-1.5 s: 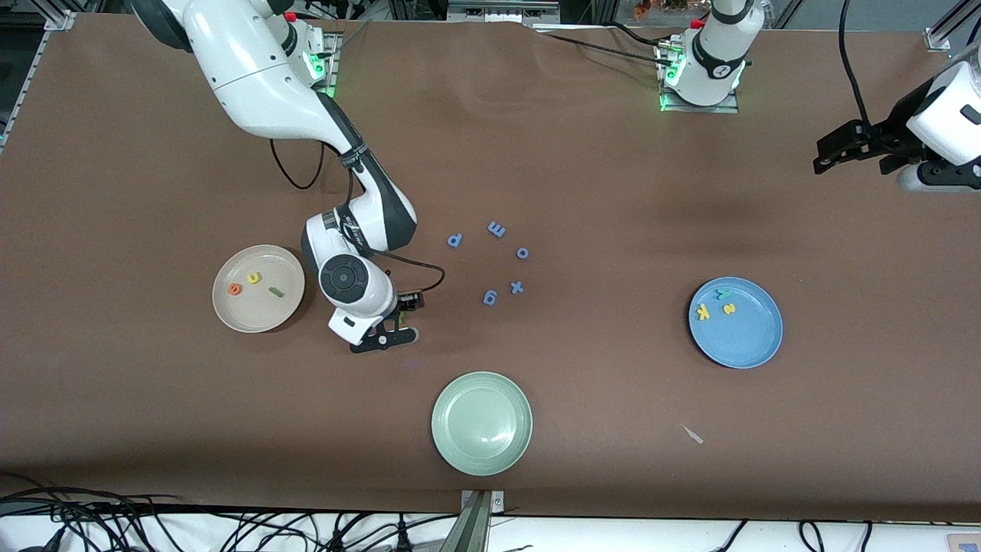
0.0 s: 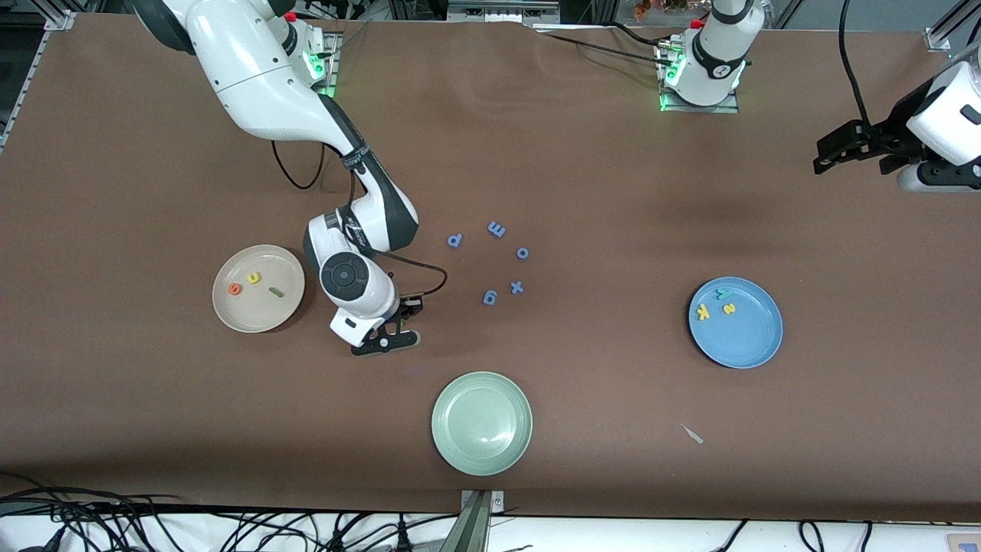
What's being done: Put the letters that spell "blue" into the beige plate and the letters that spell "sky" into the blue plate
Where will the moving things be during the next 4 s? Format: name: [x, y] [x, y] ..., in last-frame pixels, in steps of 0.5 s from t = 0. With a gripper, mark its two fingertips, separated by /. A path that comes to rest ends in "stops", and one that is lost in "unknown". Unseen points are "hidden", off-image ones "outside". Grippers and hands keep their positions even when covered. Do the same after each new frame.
robot's right gripper: [393, 318]/[405, 315] [367, 316]/[380, 314] [282, 296]/[296, 294] [246, 283]/[268, 277] [236, 291]/[279, 282] [209, 266]/[258, 256] [136, 241]/[194, 232] [108, 222]/[167, 219] [85, 222]/[144, 222]

